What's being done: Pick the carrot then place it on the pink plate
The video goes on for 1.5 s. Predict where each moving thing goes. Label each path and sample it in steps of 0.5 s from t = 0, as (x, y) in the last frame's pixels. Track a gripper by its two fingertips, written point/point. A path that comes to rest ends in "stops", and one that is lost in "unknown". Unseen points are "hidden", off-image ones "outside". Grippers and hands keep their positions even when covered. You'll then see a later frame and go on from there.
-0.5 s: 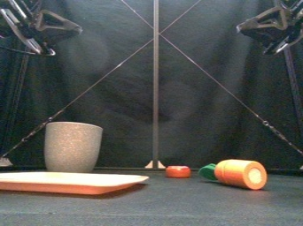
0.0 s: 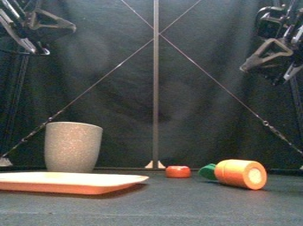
right gripper: (240, 68)/(242, 70) (249, 103)/(247, 117) (231, 136)/(234, 157) (227, 164)/(230, 171)

